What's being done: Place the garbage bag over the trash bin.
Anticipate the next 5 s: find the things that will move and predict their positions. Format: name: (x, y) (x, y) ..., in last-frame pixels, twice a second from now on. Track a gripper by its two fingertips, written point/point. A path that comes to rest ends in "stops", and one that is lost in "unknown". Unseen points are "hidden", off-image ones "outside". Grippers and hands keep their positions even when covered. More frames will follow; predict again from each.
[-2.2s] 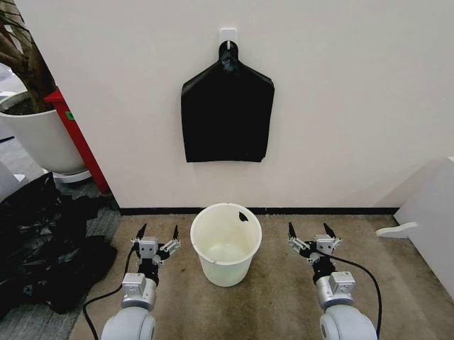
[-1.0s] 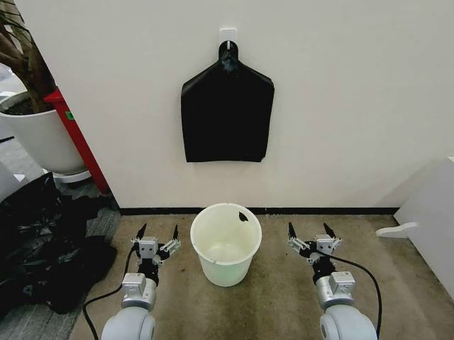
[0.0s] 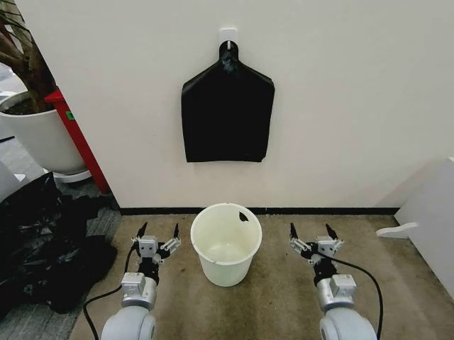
robot's left gripper: (146, 225)/(176, 225) (152, 200)/(181, 200) (147, 201)/(178, 201) (140, 202)/(172, 201) (143, 205)/(173, 204) (143, 207)/(173, 205) stops
robot's right gripper: (323, 224)/(293, 224) (366, 242)/(326, 233) (332, 214)/(299, 212) (303, 171)/(275, 170) (271, 109)/(250, 101) (237, 76)/(219, 62) (222, 66)/(205, 51) (227, 71)/(211, 55) (231, 69)/(217, 52) (229, 58)/(222, 49) (229, 56)/(229, 56)

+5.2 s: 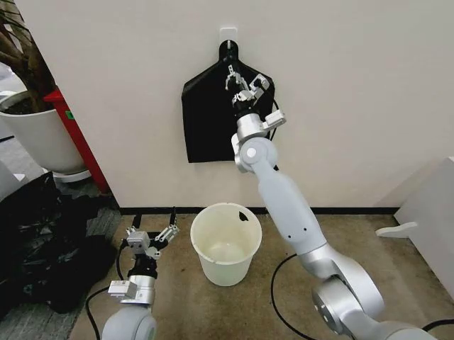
black garbage bag: (228, 112) (229, 105) (228, 108) (224, 111) (218, 114) (218, 117) (222, 118) (225, 118) (227, 117) (229, 116) (232, 116)
robot's right gripper: (230, 57)/(230, 57) (226, 81)/(226, 81) (222, 110)/(222, 110) (217, 144)/(217, 144) (212, 174)/(212, 174) (208, 193)/(208, 193) (224, 191)/(224, 192) (263, 163)/(247, 169) (279, 142)/(252, 155) (268, 131)/(245, 144) (256, 132)/(246, 138)

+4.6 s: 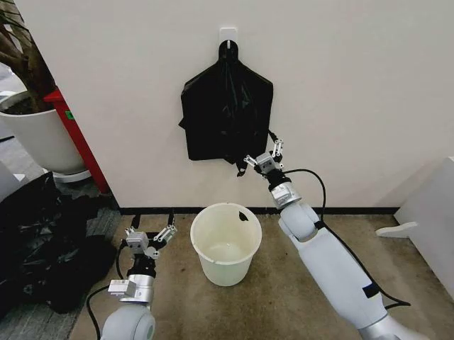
black garbage bag: (230, 116) (232, 116) (233, 115) (228, 115) (223, 116) (219, 117) (218, 116) (219, 117) (218, 118) (222, 118) (224, 117)
robot's left gripper: (141, 211)/(170, 210) (140, 211)/(169, 209) (141, 193)/(171, 193) (155, 138)/(183, 157) (169, 116)/(194, 141) (192, 117)/(210, 145) (202, 128)/(210, 143) (204, 138)/(204, 139) (200, 140)/(200, 140) (202, 130)/(210, 144) (201, 130)/(214, 158)
robot's right gripper: (265, 130)/(245, 142) (255, 133)/(250, 136) (254, 127)/(254, 127) (241, 115)/(241, 115) (221, 112)/(221, 112) (221, 110)/(221, 110) (223, 107)/(223, 107) (226, 107)/(225, 107) (230, 107)/(230, 107) stops

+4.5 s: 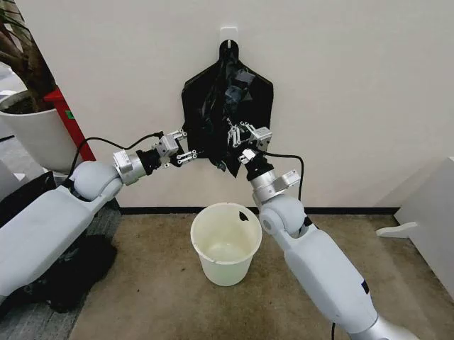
black garbage bag: (222, 118) (224, 117) (226, 117) (226, 120) (225, 125) (225, 142) (224, 180) (227, 198) (226, 194) (226, 207) (225, 220)
robot's left gripper: (202, 130)/(210, 144) (201, 130)/(214, 158) (207, 132)/(215, 149) (204, 140)/(205, 142) (195, 121)/(195, 121) (162, 129)/(162, 129) (177, 142)/(177, 142) (188, 162)/(188, 162) (188, 169)/(188, 169) (191, 192)/(191, 192) (192, 218)/(192, 218)
robot's right gripper: (228, 107)/(228, 108) (230, 107)/(229, 107) (227, 108)/(227, 108) (230, 110)/(230, 110) (251, 135)/(250, 135) (284, 154)/(284, 154) (277, 162)/(277, 162) (276, 165)/(276, 165) (270, 168)/(270, 168) (279, 179)/(279, 179) (262, 216)/(262, 216)

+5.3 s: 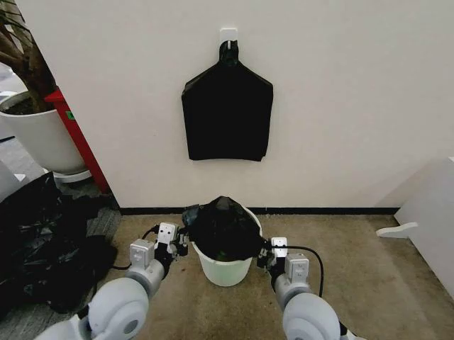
black garbage bag: (224, 229) (224, 237) (224, 245) (224, 250) (223, 252) (223, 253) (223, 253) (223, 253) (221, 249) (230, 240) (238, 240)
white trash bin: (226, 244) (226, 244) (226, 244) (226, 244) (226, 244) (226, 244) (226, 244) (226, 243) (228, 240) (244, 235) (255, 238)
robot's left gripper: (187, 228)/(188, 228) (175, 255)/(175, 255) (176, 263)/(177, 263) (179, 260)/(179, 260) (165, 256)/(177, 258) (167, 240)/(197, 246) (160, 201)/(188, 196) (135, 191)/(163, 185) (141, 197)/(169, 191) stops
robot's right gripper: (262, 241)/(262, 241) (267, 257)/(267, 257) (266, 262)/(266, 262) (269, 258)/(269, 258) (279, 264)/(263, 269) (290, 224)/(260, 230) (263, 199)/(241, 209) (252, 204)/(241, 210) (252, 212)/(250, 212) (273, 221)/(272, 221) (290, 245)/(289, 244)

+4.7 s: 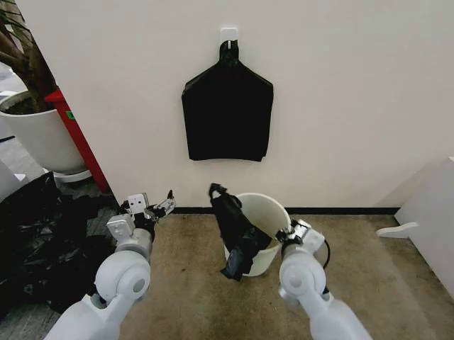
black garbage bag: (238, 234) (238, 243) (238, 252) (238, 252) (238, 251) (239, 244) (239, 244) (239, 244) (238, 245) (236, 243) (229, 230)
white trash bin: (255, 233) (256, 242) (257, 250) (257, 250) (257, 250) (257, 250) (257, 250) (255, 250) (254, 250) (249, 247) (230, 234)
robot's left gripper: (141, 198)/(169, 192) (143, 201)/(171, 195) (143, 206)/(170, 199) (138, 213)/(165, 206) (156, 216)/(182, 210) (188, 228)/(212, 223) (213, 231)/(238, 230) (209, 232)/(234, 232) (219, 235)/(231, 236) (217, 233)/(218, 233) (201, 217)/(202, 217)
robot's right gripper: (287, 230)/(286, 229) (290, 247)/(288, 245) (266, 214)/(248, 212) (243, 224)/(221, 231) (244, 225)/(236, 227) (256, 225)/(256, 225) (259, 226)/(259, 226) (259, 226)/(258, 226) (258, 226)/(258, 226) (259, 226)/(259, 226) (264, 225)/(264, 225)

